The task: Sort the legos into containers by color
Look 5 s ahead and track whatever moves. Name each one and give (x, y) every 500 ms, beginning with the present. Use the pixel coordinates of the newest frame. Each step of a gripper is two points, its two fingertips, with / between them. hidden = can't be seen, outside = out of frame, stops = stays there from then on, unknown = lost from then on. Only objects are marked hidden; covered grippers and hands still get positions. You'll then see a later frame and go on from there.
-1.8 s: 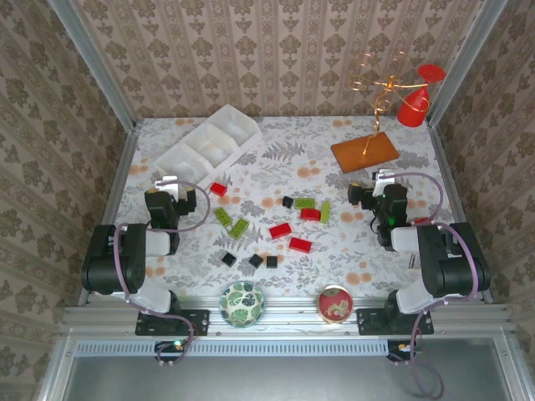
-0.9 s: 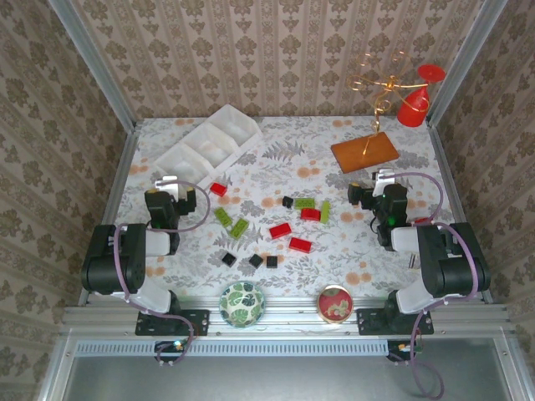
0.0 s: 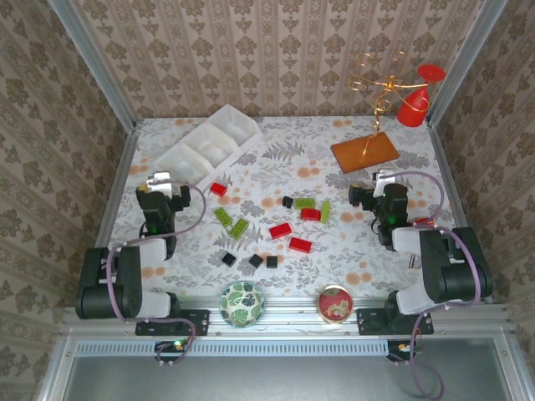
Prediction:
white three-compartment tray: (209, 150) (209, 150) (209, 150) (209, 151) (213, 152) (228, 155) (244, 157) (257, 157) (270, 157) (278, 157) (279, 157)
robot's left gripper: (149, 185)/(180, 182) (145, 165)/(176, 156) (178, 154)/(205, 146) (186, 156)/(211, 149) (190, 158)/(205, 153) (199, 156)/(207, 154) (222, 156)/(228, 156) (240, 156)/(246, 156) (255, 156)/(260, 156) (257, 156)/(267, 156) (250, 143)/(269, 143)
robot's right gripper: (356, 185)/(385, 185) (365, 176)/(394, 179) (367, 182)/(396, 186) stops

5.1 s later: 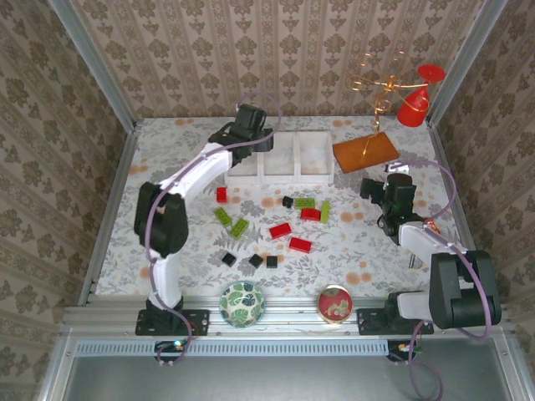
robot's left gripper: (244, 138)/(266, 137) (205, 166)/(236, 165) (187, 201)/(216, 195) (197, 214)/(223, 206) (204, 216)/(226, 209) (209, 219)/(228, 214) (212, 220)/(227, 216) (215, 219)/(223, 217) (215, 194)/(223, 192) (232, 151)/(240, 151) (236, 155)/(243, 155)
robot's right gripper: (370, 180)/(400, 185) (376, 180)/(406, 189) (371, 189)/(401, 202) (359, 199)/(389, 211) (359, 200)/(388, 212) (356, 201)/(386, 212) (353, 201)/(383, 212) (338, 200)/(369, 207) (318, 213)/(349, 215) (307, 221)/(338, 221) (294, 237)/(321, 233)

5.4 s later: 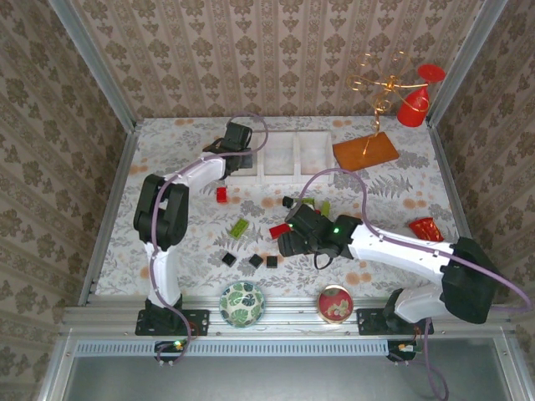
robot's left gripper: (235, 156)/(245, 156) (232, 157)/(247, 157) (213, 155)/(238, 152) (190, 178)/(220, 172) (177, 186)/(208, 178) (174, 190)/(204, 181) stops
robot's right gripper: (285, 244)/(309, 239) (275, 255)/(296, 249) (271, 262)/(291, 255) (271, 267)/(289, 260) (264, 269)/(283, 261) (265, 271)/(285, 262) (263, 267)/(283, 259) (268, 265)/(287, 256) (271, 264)/(288, 256) (270, 265)/(284, 258) (271, 263)/(280, 259)

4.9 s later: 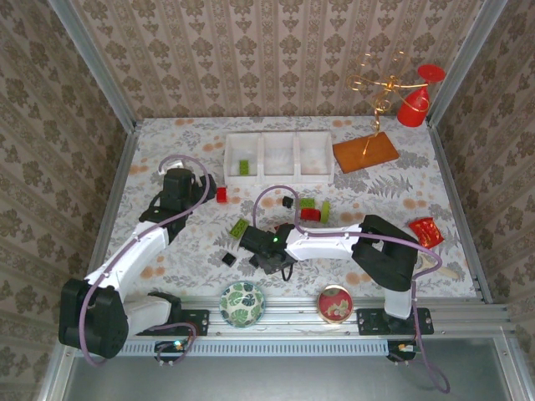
robot's left gripper: (178, 191)/(206, 180) (178, 191)/(206, 180) (177, 191)/(205, 181) (176, 200)/(205, 192) (180, 203)/(209, 196) (186, 221)/(217, 219) (199, 238)/(229, 242) (212, 250)/(241, 261) (213, 254)/(241, 265) (214, 257)/(236, 266) (217, 253)/(234, 258)
robot's right gripper: (271, 263)/(280, 259) (272, 251)/(280, 248) (277, 191)/(285, 189) (275, 168)/(283, 166) (272, 169)/(285, 166) (274, 167)/(294, 162) (287, 172)/(318, 168) (304, 179)/(336, 176) (308, 178)/(340, 176) stops

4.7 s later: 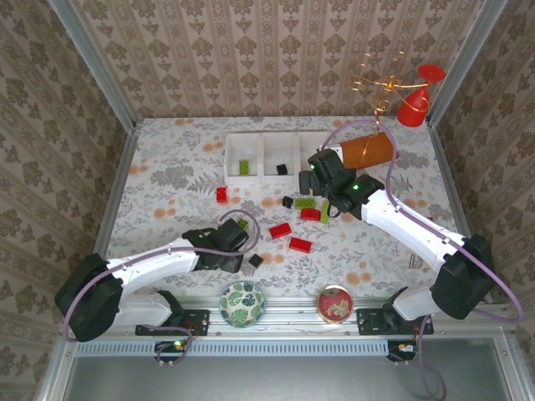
robot's left gripper: (215, 254)/(234, 260) (219, 254)/(232, 258) (220, 256)/(232, 259) (221, 257)/(229, 259) (229, 230)/(238, 232) (252, 174)/(260, 176) (270, 152)/(278, 153) (271, 156)/(279, 157) (269, 154)/(282, 156) (252, 141)/(278, 144) (207, 171)/(236, 168)
robot's right gripper: (308, 178)/(341, 176) (309, 177)/(342, 176) (310, 178)/(342, 177) (310, 179)/(343, 178) (312, 177)/(345, 176) (319, 180)/(352, 181) (322, 180)/(355, 182) (322, 181)/(355, 182) (320, 183)/(353, 184) (311, 188)/(343, 188) (298, 193)/(328, 190)

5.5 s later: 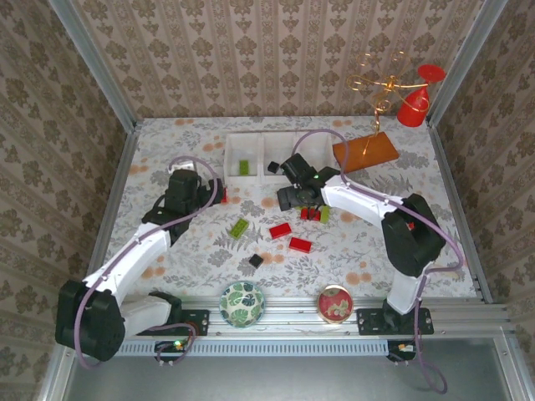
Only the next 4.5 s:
robot's left gripper: (185, 190)/(214, 183) (183, 197)/(212, 190) (182, 198)/(211, 191) (181, 199)/(210, 191) (182, 197)/(211, 189) (182, 197)/(211, 189) (185, 198)/(214, 191) (200, 206)/(229, 204) (206, 214)/(234, 216) (215, 226)/(239, 231)
robot's right gripper: (287, 201)/(314, 195) (278, 203)/(300, 196) (276, 205)/(296, 197) (278, 206)/(290, 200) (281, 205)/(287, 202) (277, 174)/(284, 171) (276, 157)/(282, 155) (275, 151)/(287, 147) (276, 154)/(296, 149) (287, 173)/(317, 168)

